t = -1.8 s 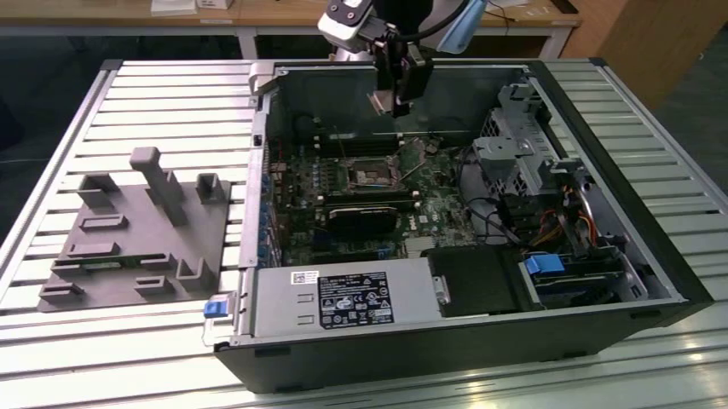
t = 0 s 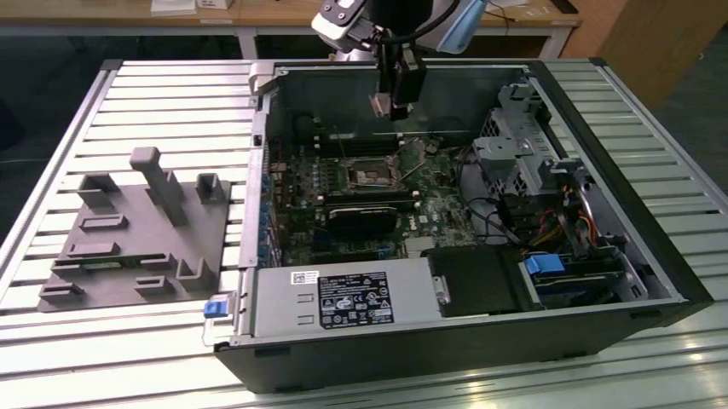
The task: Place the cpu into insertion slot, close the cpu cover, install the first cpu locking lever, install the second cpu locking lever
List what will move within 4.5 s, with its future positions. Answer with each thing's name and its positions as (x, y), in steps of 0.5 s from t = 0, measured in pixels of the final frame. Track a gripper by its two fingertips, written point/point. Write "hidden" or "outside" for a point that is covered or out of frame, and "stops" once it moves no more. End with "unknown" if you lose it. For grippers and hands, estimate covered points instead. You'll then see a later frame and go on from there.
silver CPU chip: (384, 105) (384, 106) (384, 107) (384, 108) (384, 110) (384, 111) (384, 114) (384, 116) stops
gripper: (396, 127)/(387, 105) (396, 129)/(387, 107) (396, 130)/(387, 108) (395, 131)/(387, 109) (395, 133)/(388, 111) (394, 135)/(388, 113) (394, 137)/(388, 114) (393, 140)/(389, 118) stops

